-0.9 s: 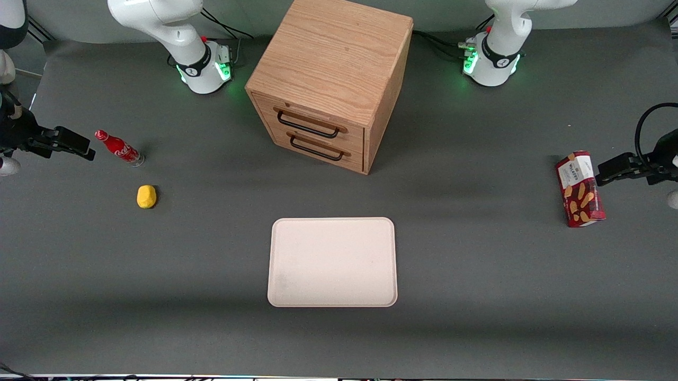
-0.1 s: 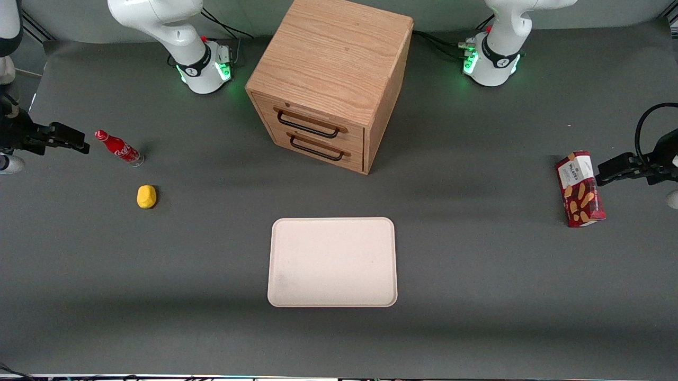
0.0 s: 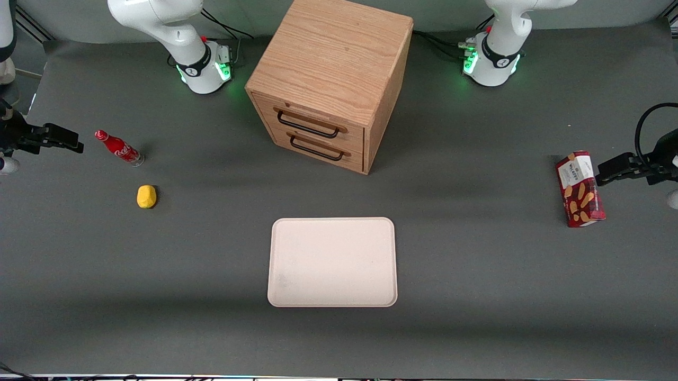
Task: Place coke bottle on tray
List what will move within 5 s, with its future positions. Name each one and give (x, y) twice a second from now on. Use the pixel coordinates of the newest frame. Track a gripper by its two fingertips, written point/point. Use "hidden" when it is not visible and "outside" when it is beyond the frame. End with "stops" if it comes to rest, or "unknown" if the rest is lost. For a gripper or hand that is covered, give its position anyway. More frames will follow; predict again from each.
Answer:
red coke bottle: (121, 149) (121, 149) (121, 149) (121, 149) (121, 149) (121, 149) (121, 150) (106, 153) (86, 159) (89, 170) (132, 199)
gripper: (41, 151)/(81, 150) (60, 151)/(94, 147) (87, 146)/(115, 141) (88, 141)/(116, 137) (93, 139)/(118, 136) (100, 141)/(113, 139) (102, 141)/(111, 140) (86, 144)/(97, 142) (61, 148)/(73, 145) (51, 159)/(67, 155) (106, 186)/(121, 182)

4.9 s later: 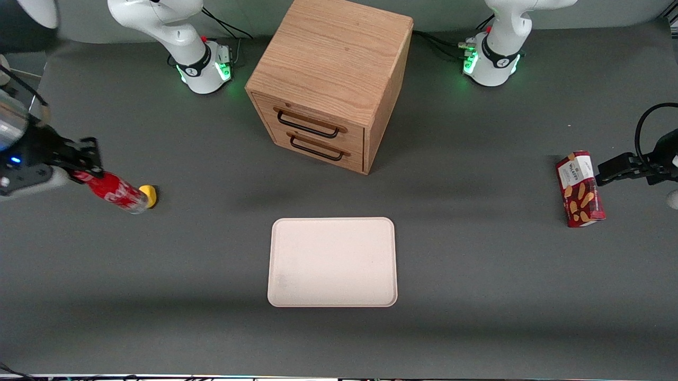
red coke bottle: (113, 190) (215, 240) (240, 253) (265, 267) (283, 277) stops
gripper: (86, 179)/(102, 175) (194, 232)/(208, 229) (244, 262)/(256, 258) (267, 269)/(278, 266) (268, 269)/(279, 266) (267, 271)/(281, 267) (259, 277)/(291, 269) (257, 280)/(290, 272) (202, 265)/(238, 263) (98, 197)/(130, 204) (69, 148)/(105, 154)

